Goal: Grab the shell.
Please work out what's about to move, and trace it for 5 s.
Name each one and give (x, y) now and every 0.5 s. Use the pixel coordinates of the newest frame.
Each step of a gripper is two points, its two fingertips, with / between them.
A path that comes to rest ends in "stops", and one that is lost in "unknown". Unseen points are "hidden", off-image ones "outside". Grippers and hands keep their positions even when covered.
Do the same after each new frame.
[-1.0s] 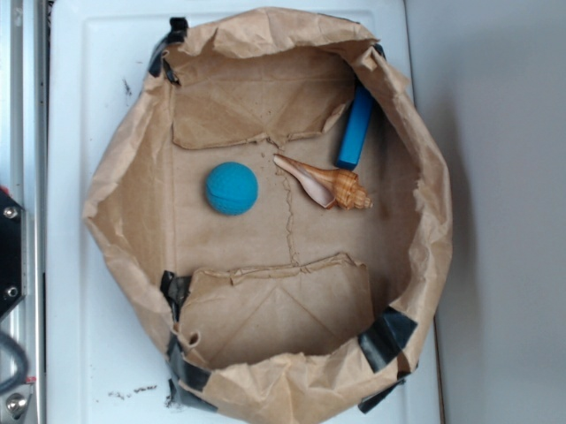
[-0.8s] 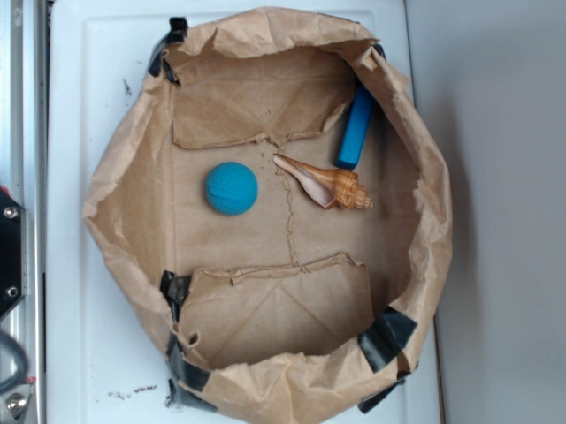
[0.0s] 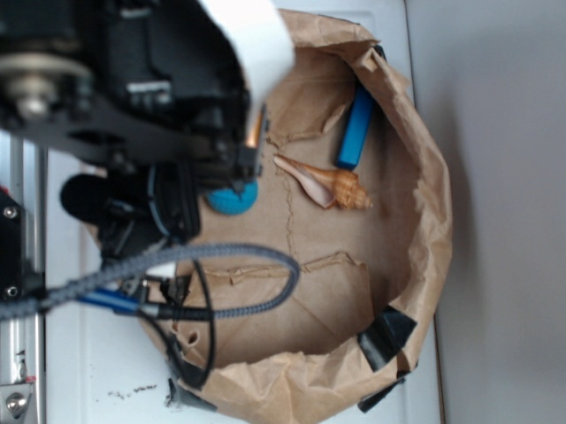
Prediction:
orange spiral seashell: (325, 184) (325, 184) (325, 184) (325, 184) (325, 184) hidden (328, 184) (333, 186) (332, 190) (323, 195) (314, 200)
black robot gripper: (181, 102)/(172, 168) (235, 109)/(226, 175) (325, 119)/(310, 181) (266, 149)/(250, 209) (278, 124)/(264, 184) (325, 149)/(315, 207) (352, 149)/(345, 205) (361, 157)/(356, 211) (362, 163)/(360, 215) (338, 155)/(339, 208) (314, 148)/(318, 201)

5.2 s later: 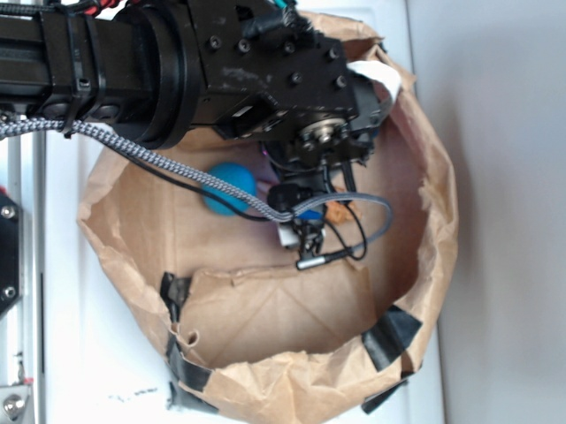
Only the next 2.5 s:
orange spiral seashell: (310, 202) (313, 203) (322, 201) (320, 196) (311, 191) (231, 173)
blue rubber ball: (229, 189) (233, 189) hidden hidden (231, 192) (185, 208)
black robot gripper: (304, 145)/(310, 198) (320, 157)/(324, 213) (339, 173)/(339, 219) (341, 177)/(338, 216) (331, 170)/(325, 208) (256, 148)/(249, 187)

